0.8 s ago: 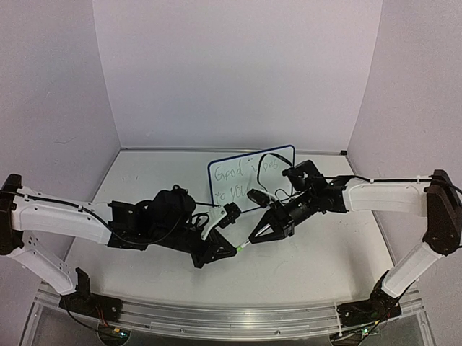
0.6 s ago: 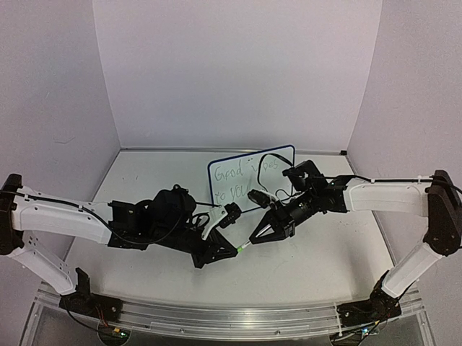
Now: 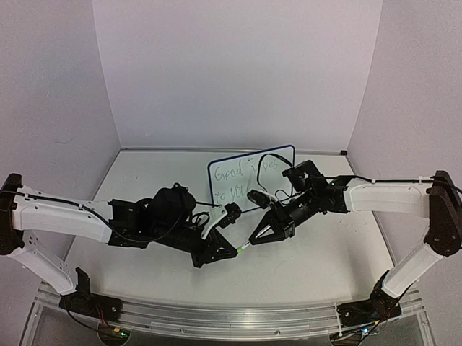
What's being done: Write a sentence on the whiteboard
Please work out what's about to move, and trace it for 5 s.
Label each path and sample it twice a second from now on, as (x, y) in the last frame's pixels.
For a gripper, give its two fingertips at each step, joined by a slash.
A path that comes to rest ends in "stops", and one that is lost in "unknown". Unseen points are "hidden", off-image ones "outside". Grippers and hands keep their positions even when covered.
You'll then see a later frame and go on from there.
white marker with green cap: (250, 241) (244, 242) (241, 242) (241, 241) (244, 242) (243, 242) (241, 240) (275, 223) (295, 222) (298, 225) (299, 225)
left gripper: (236, 255)/(238, 252) (228, 259)/(222, 242) (226, 261)/(220, 245) (229, 260)/(226, 252) (232, 262)/(230, 256) (233, 261)/(231, 255) (234, 256)/(232, 249) (208, 232)/(204, 226) (185, 214)/(182, 209) (161, 200)/(157, 194) (134, 189)/(132, 181)
right gripper: (252, 244)/(249, 239) (246, 244)/(243, 239) (243, 244)/(240, 239) (244, 243)/(241, 237) (246, 244)/(243, 239) (245, 245)/(243, 239) (243, 242)/(240, 237) (277, 225)/(275, 220) (303, 221)/(297, 215) (329, 216)/(311, 205) (346, 192)/(338, 185)

